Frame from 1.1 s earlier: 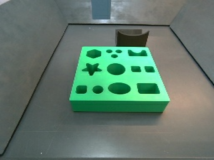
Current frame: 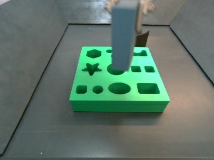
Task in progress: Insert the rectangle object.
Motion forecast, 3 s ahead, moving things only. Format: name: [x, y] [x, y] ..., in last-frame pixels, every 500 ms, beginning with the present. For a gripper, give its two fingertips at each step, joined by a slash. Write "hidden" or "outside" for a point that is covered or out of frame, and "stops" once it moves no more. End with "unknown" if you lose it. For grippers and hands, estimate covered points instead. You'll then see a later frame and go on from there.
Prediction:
blue rectangular block: [124, 35] [136, 43] [147, 51] [153, 56] [151, 65] [155, 72] [152, 79]
gripper: [136, 26]/[115, 25] [150, 38]/[131, 34] [159, 47]/[144, 41] [164, 56]/[153, 48] [161, 67]/[154, 58] [164, 75]/[158, 65] [158, 83]/[154, 72]

